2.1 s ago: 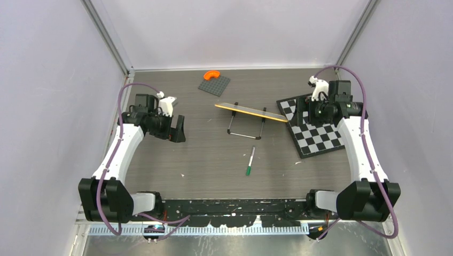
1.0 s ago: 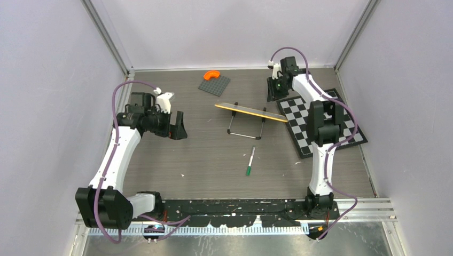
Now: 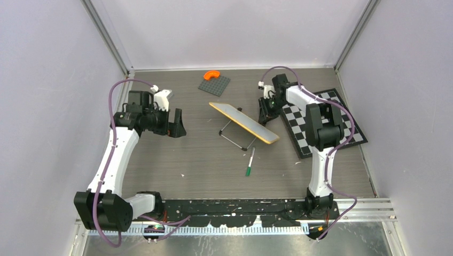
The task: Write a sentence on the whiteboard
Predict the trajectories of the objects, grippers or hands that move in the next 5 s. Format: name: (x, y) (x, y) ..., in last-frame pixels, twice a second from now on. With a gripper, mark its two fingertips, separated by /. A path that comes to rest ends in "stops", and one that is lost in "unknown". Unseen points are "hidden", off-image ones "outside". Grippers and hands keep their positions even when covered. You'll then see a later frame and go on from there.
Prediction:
yellow-framed whiteboard: (243, 124) (238, 129) (237, 130) (237, 130) (236, 133) (234, 136) (235, 138) (233, 142) (229, 146) stops
robot's left gripper: (168, 129)/(186, 132) (167, 125)/(183, 126) (170, 124)/(185, 126) (171, 125)/(186, 126) (170, 125)/(185, 126) (168, 123)/(183, 124) (165, 118)/(181, 119) (160, 115)/(177, 116) stops
robot's right gripper: (259, 123)/(263, 122) (254, 133)/(259, 130) (252, 116)/(254, 106) (249, 124)/(247, 115) (241, 124)/(239, 118) (240, 128)/(237, 122) (253, 130)/(252, 124) (252, 149)/(250, 143) (252, 145)/(250, 139) (244, 135)/(241, 128) (240, 138)/(237, 133)

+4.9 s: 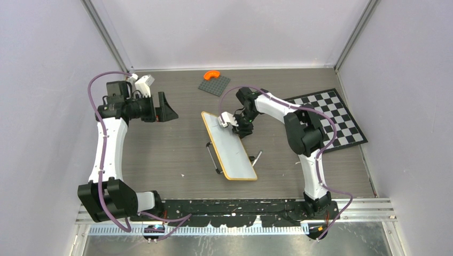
yellow-framed whiteboard: (229, 146) (223, 144) (215, 123) (228, 117) (237, 115) stops
white marker pen: (254, 163) (254, 163) (254, 163) (254, 163) (254, 163) (254, 163) (254, 163) (253, 164) (244, 159) (233, 164) (231, 167)
green marker cap: hidden (248, 173) (248, 173) (248, 173) (248, 173) (248, 173) (248, 173) (245, 170) (233, 156) (221, 157) (217, 160)
robot's left gripper: (162, 116)/(177, 115) (157, 114)/(173, 112) (150, 109)/(167, 106) (149, 110)/(166, 107) (152, 113)/(168, 110) (159, 117)/(173, 117) (162, 121)/(175, 121) (163, 126)/(175, 127) (174, 129)/(185, 134) (194, 140)/(197, 161) (216, 148)/(212, 171)
robot's right gripper: (240, 138)/(237, 132) (239, 135)/(239, 133) (246, 132)/(248, 131) (257, 134)/(260, 133) (262, 137)/(271, 133) (258, 156)/(264, 141) (260, 169)/(256, 153) (257, 164)/(255, 161) (249, 160)/(249, 159) (236, 166)/(236, 166) (233, 170)/(233, 170)

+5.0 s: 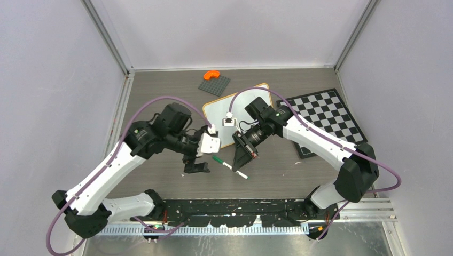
white marker pen: (231, 167) (234, 168) (230, 149) (233, 134) (234, 124) (235, 122) (244, 111) (261, 118) (265, 124) (267, 125) (270, 127)
green marker cap: (217, 160) hidden (214, 149) (219, 137) (221, 128) (221, 127) (210, 123) (181, 135) hidden hidden (172, 143)
robot's left gripper: (214, 146)/(210, 170) (218, 159)/(217, 162) (213, 154)/(213, 156) (221, 146)/(222, 147) (223, 138)/(223, 139) (224, 137)/(224, 138) (218, 134)/(218, 135) (182, 135)/(183, 135) (168, 145)/(170, 146) (167, 145)/(171, 148) (166, 130)/(176, 139)
robot's right gripper: (233, 170)/(233, 169) (234, 171)/(234, 170) (240, 135)/(246, 132) (242, 130)/(246, 123) (231, 126)/(233, 124) (231, 124)/(231, 124) (238, 116)/(239, 116) (262, 114)/(263, 114) (263, 124)/(264, 124) (264, 127)/(265, 127) (266, 128)/(267, 127)

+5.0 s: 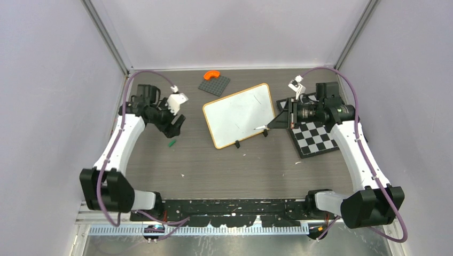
yellow-framed whiteboard: (239, 116) (239, 116) (239, 116) (239, 117) (241, 123) (244, 133) (245, 137) stops
white marker pen: (270, 127) (295, 111) (308, 104) (310, 103) (310, 103) (307, 105) (294, 106) (280, 111) (265, 118) (249, 124) (247, 129)
robot's left gripper: (170, 122)/(180, 133) (233, 140)/(225, 153) (247, 145)/(239, 151) (240, 144)/(236, 146) (245, 157)/(242, 159) (252, 162)/(240, 172) (253, 131)/(250, 155) (194, 109)/(207, 119) (224, 123)/(229, 140) (236, 132)/(237, 136) (233, 137)/(234, 138)
robot's right gripper: (269, 126)/(270, 126) (293, 110)/(294, 110) (305, 102)/(306, 103) (306, 101)/(306, 102) (305, 101)/(306, 102) (304, 103)/(305, 104) (290, 106)/(291, 106) (259, 121)/(260, 121) (242, 128)/(243, 128) (238, 128)/(238, 128) (238, 133)/(241, 133)

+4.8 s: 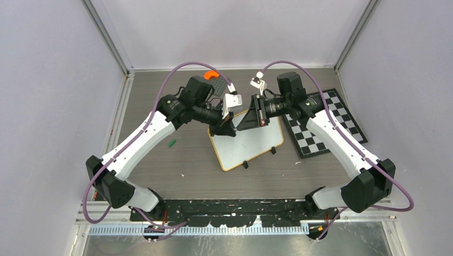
white marker pen: (247, 125) (246, 133) (246, 135) (246, 135) (247, 135) (247, 136) (249, 139) (243, 138) (236, 135) stops
robot's left gripper: (236, 133)/(236, 134) (234, 139)/(234, 140) (234, 141)/(234, 142) (234, 140)/(235, 141) (237, 141)/(237, 142) (238, 139)/(238, 145) (199, 111)/(210, 124) (198, 119)/(208, 125) (205, 122)/(210, 125) (220, 125)/(220, 125) (220, 124)/(220, 125)
robot's right gripper: (237, 129)/(239, 129) (238, 135)/(241, 135) (237, 138)/(240, 138) (238, 139)/(241, 138) (239, 138)/(241, 138) (240, 138)/(241, 138) (247, 141)/(248, 141) (245, 137)/(247, 136) (234, 138)/(235, 137) (232, 136)/(234, 134) (234, 140)/(235, 138)

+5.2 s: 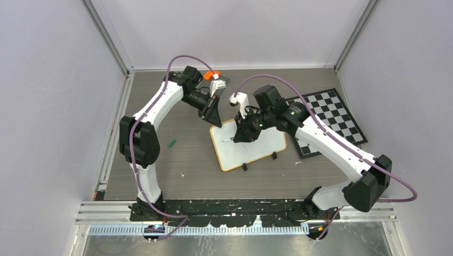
white marker pen: (236, 138) (237, 134) (232, 132) (230, 129) (230, 129) (231, 132) (232, 135) (233, 135) (234, 131) (234, 127) (237, 131)
robot's right gripper: (235, 140)/(236, 138) (236, 138)/(237, 136) (228, 136)/(229, 134) (226, 131)/(228, 129) (225, 131)/(226, 130) (224, 131)/(225, 129) (228, 138)/(229, 136) (227, 131)/(229, 129) (231, 137)/(232, 135) (231, 131)/(232, 129) (233, 134)/(234, 132)

